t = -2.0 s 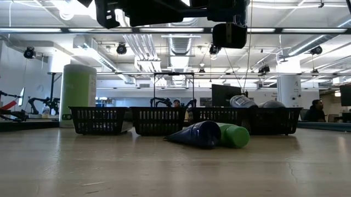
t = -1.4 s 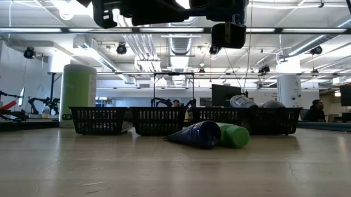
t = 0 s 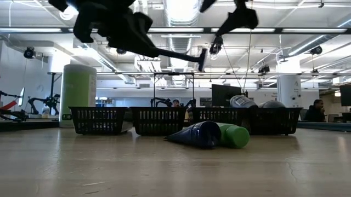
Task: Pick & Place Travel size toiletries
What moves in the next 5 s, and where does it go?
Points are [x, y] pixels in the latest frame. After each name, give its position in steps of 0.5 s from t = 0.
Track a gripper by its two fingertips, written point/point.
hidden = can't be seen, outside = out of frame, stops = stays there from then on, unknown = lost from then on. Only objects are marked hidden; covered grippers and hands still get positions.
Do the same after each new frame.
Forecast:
dark blue razor: [178, 56] [120, 77] [108, 94] [114, 108] hidden hidden hidden hidden hidden hidden hidden
small green bottle: [226, 135] [226, 135] [226, 135] [226, 135] [226, 135] [226, 135] [226, 135] [224, 135] [212, 115] [194, 82] [168, 85]
dark blue tube: [196, 135] [196, 135] [196, 135] [196, 135] [196, 135] [196, 135] [196, 135] [169, 134] [156, 134] stops
robot's left gripper: [159, 54]/[157, 55] [108, 71]/[109, 71] [93, 86]/[95, 85] [99, 103]/[102, 102] [94, 110]/[105, 106] [106, 73]/[113, 69] [101, 62]/[105, 57] [100, 61]/[103, 55] [99, 61]/[102, 56] [99, 58]/[101, 53] [97, 45]/[98, 37]
robot's right gripper: [201, 10]/[215, 35] [220, 25]/[236, 40] [219, 35]/[237, 49] [219, 36]/[238, 50] [222, 37]/[240, 52] [228, 44]/[249, 63] [229, 81]/[258, 99] [210, 129]/[247, 136] [213, 140]/[239, 143] [205, 100]/[216, 105] [156, 77]/[165, 84]

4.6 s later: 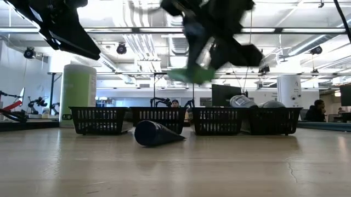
small green bottle: [191, 75] [162, 88] hidden hidden hidden hidden hidden hidden hidden hidden hidden
robot's left gripper: [99, 56]/[100, 50] [96, 43]/[97, 36] [94, 43]/[95, 35] [94, 43]/[95, 35] [91, 44]/[91, 35] [87, 46]/[87, 34] [87, 45]/[88, 31] [86, 41]/[86, 27] [88, 42]/[88, 28] [88, 40]/[85, 26] [79, 61]/[79, 44]
robot's right gripper: [190, 80]/[201, 86] [155, 85]/[165, 92] [151, 86]/[170, 99] [147, 62]/[171, 81] [143, 51]/[171, 77] [144, 43]/[172, 71] [141, 25]/[177, 64] [149, 29]/[189, 66] [144, 65]/[191, 98] [146, 100]/[195, 126] [184, 57]/[219, 78]

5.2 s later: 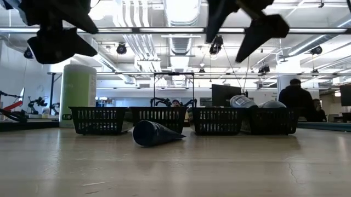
dark blue tube: [156, 134] [156, 134] [156, 134] [156, 134] [156, 134] [156, 134] [158, 128] [164, 114] [170, 100] [188, 75] [213, 42]
robot's left gripper: [95, 52]/[97, 31] [119, 58]/[130, 34] [141, 77]/[160, 64] [155, 97]/[184, 85] [153, 99]/[180, 90] [145, 110]/[174, 103] [141, 128]/[170, 124] [140, 139]/[165, 138] [149, 138]/[163, 138] [185, 56]/[193, 54] [203, 39]/[210, 38]
robot's right gripper: [207, 44]/[235, 63] [253, 43]/[273, 61] [261, 46]/[278, 67] [282, 41]/[292, 65] [282, 43]/[293, 66] [281, 43]/[293, 66] [281, 43]/[293, 66] [281, 43]/[293, 66] [281, 42]/[294, 66] outside/[271, 36] [239, 2]/[253, 41]

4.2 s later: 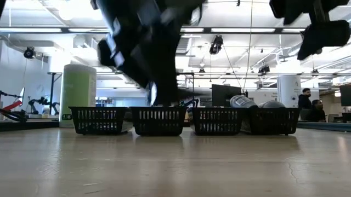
dark blue tube: [173, 94] [198, 62] [223, 29] [224, 28] [225, 31] [227, 45] [225, 57] [218, 76] [217, 102] hidden hidden
robot's left gripper: [163, 104]/[174, 102] [196, 46]/[203, 45] [209, 35]/[217, 34] [211, 35]/[219, 34] [210, 35]/[220, 34] [180, 49]/[195, 49] [130, 42]/[143, 41] [107, 51]/[119, 42] [95, 53]/[104, 42] [93, 49]/[100, 39] [93, 48]/[99, 36]
robot's right gripper: [287, 29]/[300, 60] outside/[258, 38] [242, 4]/[253, 38] [243, 14]/[249, 31] [244, 19]/[244, 20] [243, 37]/[243, 37] [234, 46]/[234, 46] [226, 66]/[226, 66] [216, 96]/[216, 96] [215, 94]/[222, 93] [207, 51]/[223, 57]

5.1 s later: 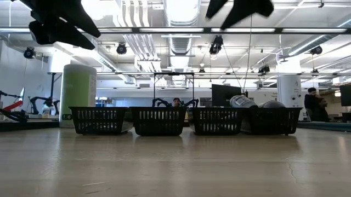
robot's left gripper: [94, 45]/[100, 33] [110, 18]/outside [117, 10]/outside [85, 11]/outside [84, 50]/[77, 35] [84, 53]/[77, 38] [91, 56]/[88, 46] [90, 57]/[83, 52] stops
robot's right gripper: [207, 26]/[220, 36] outside outside outside [285, 1]/[279, 9] [280, 29]/[277, 33] [281, 28]/[276, 36] [282, 27]/[275, 37] [284, 25]/[274, 39] [284, 23]/[273, 40] [278, 35]/[270, 45]

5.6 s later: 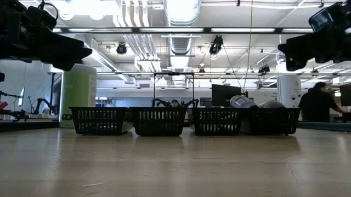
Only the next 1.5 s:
robot's right gripper: [286, 43]/[279, 47] [283, 48]/[279, 51] stops

